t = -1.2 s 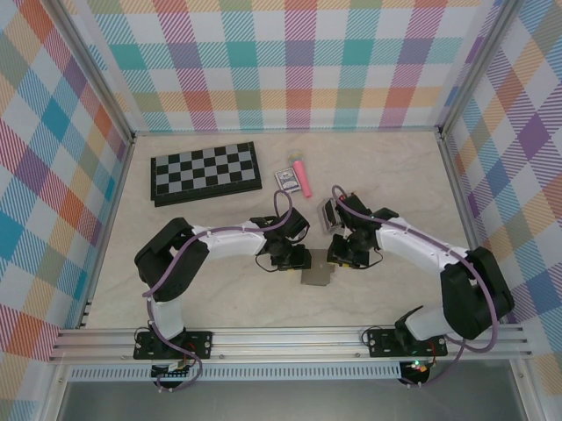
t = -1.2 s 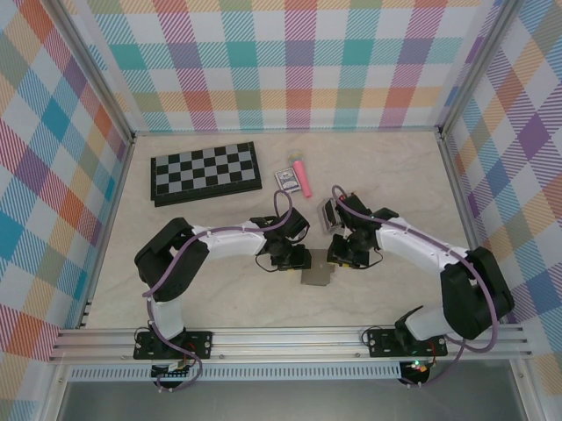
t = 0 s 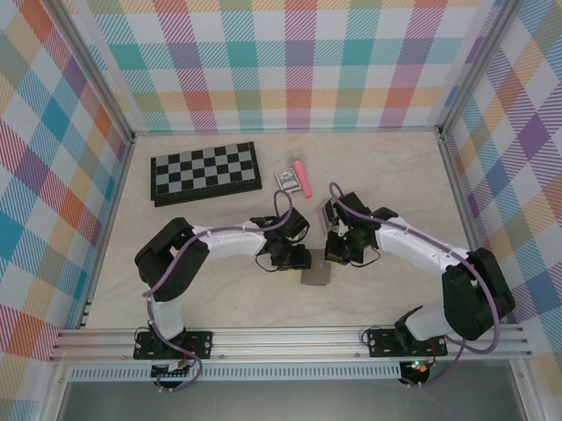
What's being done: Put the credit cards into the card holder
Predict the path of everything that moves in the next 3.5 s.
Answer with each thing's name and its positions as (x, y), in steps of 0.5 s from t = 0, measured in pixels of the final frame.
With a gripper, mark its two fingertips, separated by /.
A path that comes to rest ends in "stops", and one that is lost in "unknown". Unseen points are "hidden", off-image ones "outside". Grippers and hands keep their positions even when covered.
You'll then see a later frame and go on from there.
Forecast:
robot's left gripper: (297, 268)/(307, 268) (297, 268)/(307, 268) (298, 268)/(307, 268) (298, 268)/(307, 268) (272, 249)/(292, 248) (173, 229)/(206, 220) (161, 228)/(192, 219) (173, 215)/(203, 210)
robot's right gripper: (327, 260)/(327, 260) (320, 263)/(321, 263) (319, 265)/(319, 265) (319, 266)/(319, 266) (356, 217)/(385, 225) (368, 220)/(397, 221) (372, 204)/(402, 205) (375, 203)/(405, 205)

